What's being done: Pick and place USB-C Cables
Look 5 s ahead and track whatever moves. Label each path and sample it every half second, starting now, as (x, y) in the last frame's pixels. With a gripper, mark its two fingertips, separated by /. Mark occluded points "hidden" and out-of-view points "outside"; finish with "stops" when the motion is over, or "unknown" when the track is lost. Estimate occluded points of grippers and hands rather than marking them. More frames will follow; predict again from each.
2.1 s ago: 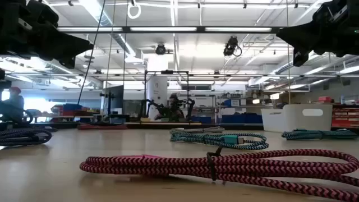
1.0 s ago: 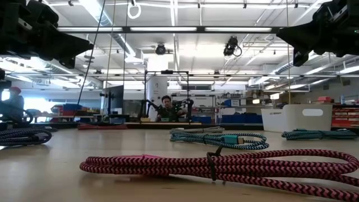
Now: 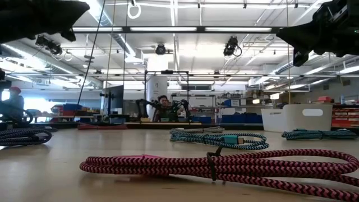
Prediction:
dark purple braided cable: (21, 137) (21, 137) (21, 137) (21, 137) (21, 137) (21, 137) (27, 133) (41, 123) (55, 114) (129, 86) (207, 65)
robot's left gripper: (90, 5)/(90, 5) (129, 17)/(129, 17) (139, 28)/(139, 27) (113, 58)/(114, 57) (76, 64)/(91, 59) (33, 98)/(56, 96) (9, 129)/(29, 132) (2, 153)/(16, 156) (35, 147)/(36, 147) (152, 64)/(153, 63) (210, 43)/(210, 43)

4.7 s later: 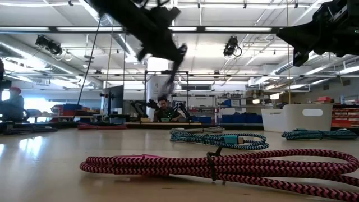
dark purple braided cable: (175, 70) (228, 62) (249, 74) (265, 79) (270, 70) (264, 58) (258, 47) (254, 44) (261, 40) (269, 36) (269, 45)
robot's left gripper: (184, 60)/(185, 59) (226, 51)/(227, 50) (258, 61)/(259, 61) (266, 67)/(267, 66) (268, 55)/(268, 54) (272, 44)/(273, 43) (265, 36)/(266, 36) (265, 35)/(265, 35) (272, 27)/(272, 27) (279, 19)/(280, 18) (253, 31)/(257, 29)
robot's right gripper: (278, 33)/(278, 34) (278, 33)/(278, 34) (278, 33)/(277, 34) (278, 33)/(277, 34) (279, 28)/(278, 30) (281, 18)/(280, 20) outside (287, 11)/(286, 12) (271, 43)/(268, 50) (265, 34)/(260, 42) (255, 54)/(255, 54)

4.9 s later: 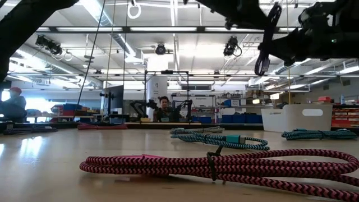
dark purple braided cable: (268, 39) (273, 68) (278, 96) (286, 110) hidden hidden hidden hidden hidden hidden hidden
robot's left gripper: (270, 27)/(272, 25) (188, 42)/(196, 47) (163, 64)/(170, 68) (144, 43)/(150, 42) (144, 39)/(150, 39) (144, 40)/(150, 39) (142, 46)/(148, 46) (125, 68)/(130, 69) (87, 85)/(97, 87) (87, 114)/(97, 116) (82, 121)/(92, 124)
robot's right gripper: (258, 48)/(258, 48) (262, 69)/(263, 69) (277, 104)/(278, 104) (290, 119)/(293, 119) (286, 115)/(291, 114) (252, 69)/(257, 70) (240, 65)/(244, 66) (205, 64)/(203, 69) (198, 78)/(194, 84) (196, 74)/(193, 80) (197, 74)/(194, 80)

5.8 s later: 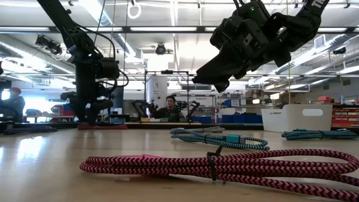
red braided cable: (102, 127) (102, 127) (103, 127) (112, 119) (131, 98) (152, 79) (164, 67) (166, 66) (166, 68) (176, 78) (233, 76)
robot's left gripper: (82, 123)/(91, 126) (85, 123)/(93, 126) (86, 127)/(92, 130) (95, 128)/(97, 129) (117, 102)/(118, 102) (152, 73)/(154, 72) (154, 74)/(155, 74) (155, 74)/(156, 74) (155, 74)/(157, 74) (154, 74)/(158, 73) (148, 79)/(157, 78)
robot's right gripper: (197, 73)/(194, 79) (197, 73)/(194, 79) (197, 73)/(194, 79) (200, 70)/(197, 76) (201, 90)/(201, 93) (181, 87)/(182, 95) (180, 46)/(178, 62) (177, 40)/(175, 55) (176, 51)/(178, 62) (173, 59)/(173, 60) (221, 67)/(222, 67)

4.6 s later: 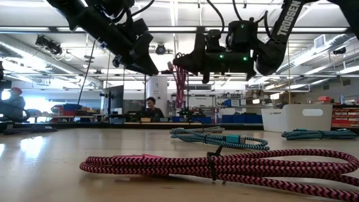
red braided cable: (179, 81) (241, 79) (291, 102) (299, 114) (301, 115) stops
robot's left gripper: (153, 74)/(159, 73) (148, 79)/(157, 78) (149, 79)/(156, 78) (150, 78)/(157, 77) (150, 78)/(157, 77) (150, 78)/(157, 77) (150, 78)/(157, 77) (150, 78)/(157, 77) (150, 78)/(156, 77) (141, 87)/(146, 87) (149, 92)/(152, 94)
robot's right gripper: (174, 61)/(174, 62) (233, 67)/(234, 66) (277, 100)/(277, 99) (282, 118)/(283, 117) (273, 103)/(280, 99) (237, 63)/(242, 67) (236, 63)/(240, 65) (234, 60)/(238, 61) (218, 52)/(215, 58) (225, 66)/(219, 74) (246, 77)/(237, 85)

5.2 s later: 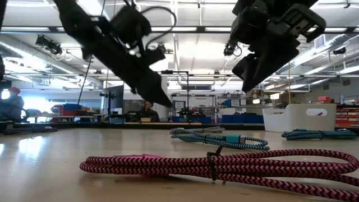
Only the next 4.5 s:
grey braided cable: (198, 130) (201, 130) (203, 130) (223, 112) (256, 81) (278, 68) (287, 80) (294, 84) (284, 86) (276, 86)
robot's left gripper: (168, 104)/(172, 106) (174, 128)/(181, 132) (183, 135)/(186, 136) (208, 96)/(209, 96) (252, 66)/(253, 65) (266, 74)/(267, 74) (281, 87)/(282, 87) (283, 91)/(285, 90) (278, 92)/(279, 92) (266, 84)/(267, 85)
robot's right gripper: (256, 80)/(245, 88) (279, 94)/(268, 101) (281, 111)/(274, 114) (304, 127)/(298, 125) outside/(350, 105) outside/(357, 95) outside/(352, 93) outside/(354, 93) (323, 83)/(316, 84) (296, 60)/(292, 58)

